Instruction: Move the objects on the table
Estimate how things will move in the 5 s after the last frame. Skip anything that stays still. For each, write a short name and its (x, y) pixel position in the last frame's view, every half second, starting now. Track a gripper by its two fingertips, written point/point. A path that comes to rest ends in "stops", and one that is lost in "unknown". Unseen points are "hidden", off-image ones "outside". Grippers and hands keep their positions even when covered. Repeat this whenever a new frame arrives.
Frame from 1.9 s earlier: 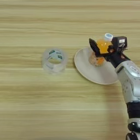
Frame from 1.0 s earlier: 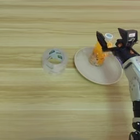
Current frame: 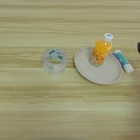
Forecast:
green and white glue stick: (124, 61) (124, 61) (124, 61) (124, 61) (124, 61) (124, 61) (124, 61) (124, 61) (127, 55) (121, 50) (115, 57)
black robot gripper: (138, 42)/(139, 40) (126, 59)/(139, 55) (126, 66)/(139, 62) (122, 71)/(139, 64) (120, 71)/(139, 63) (119, 68)/(139, 61) (121, 66)/(134, 63) (122, 65)/(131, 63) (124, 60)/(133, 58) (119, 56)/(128, 54) (112, 62)/(121, 59)

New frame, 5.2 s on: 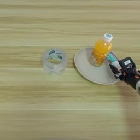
gray plate: (98, 66) (98, 66) (98, 66) (98, 66) (98, 66) (98, 66) (98, 65) (97, 65) (97, 65) (97, 65) (95, 65)
orange juice bottle: (101, 51) (101, 51) (101, 51) (101, 51) (101, 51) (101, 51) (100, 51) (99, 51) (99, 51) (99, 51) (97, 50)
green and white glue stick: (112, 59) (111, 61) (110, 63) (109, 63) (109, 63) (109, 63) (108, 63) (107, 63) (107, 63) (108, 63) (105, 63)
black robot gripper: (110, 64)/(118, 61) (107, 65)/(120, 59) (105, 65)/(121, 58) (112, 60)/(131, 54) (122, 55)/(139, 52) (128, 64)/(139, 61) (123, 64)/(137, 60) (117, 63)/(135, 58) (116, 63)/(135, 58) (119, 64)/(138, 60) (118, 64)/(137, 59)

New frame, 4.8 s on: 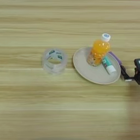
gray plate: (97, 65) (91, 64) (88, 63) stops
orange juice bottle: (99, 51) (93, 49) (90, 48) stops
green and white glue stick: (108, 63) (102, 63) (98, 62) stops
purple rectangular block: (114, 59) (113, 58) (113, 58) (113, 58) (113, 58) (113, 58) (113, 58) (114, 58) (115, 58) (116, 58) (124, 50)
black robot gripper: (120, 65)/(139, 61) (114, 61)/(133, 57) (110, 61)/(129, 56) (110, 61)/(129, 57) (109, 60)/(129, 56) (108, 58)/(130, 56) (108, 58)/(128, 56) (109, 58)/(123, 58) (111, 59)/(122, 58) (113, 59)/(122, 58) (120, 52)/(129, 50)

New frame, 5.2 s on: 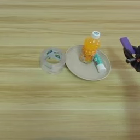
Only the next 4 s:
purple rectangular block: (128, 45) (113, 52) (91, 64) (85, 63) (84, 62) (83, 62) (80, 62) (79, 63) (80, 64)
black robot gripper: (124, 48)/(133, 46) (110, 55)/(118, 52) (89, 67)/(96, 63) (83, 66)/(89, 62) (82, 64)/(88, 62) (81, 65)/(87, 62) (79, 65)/(85, 62) (77, 66)/(84, 62) (76, 68)/(85, 62)

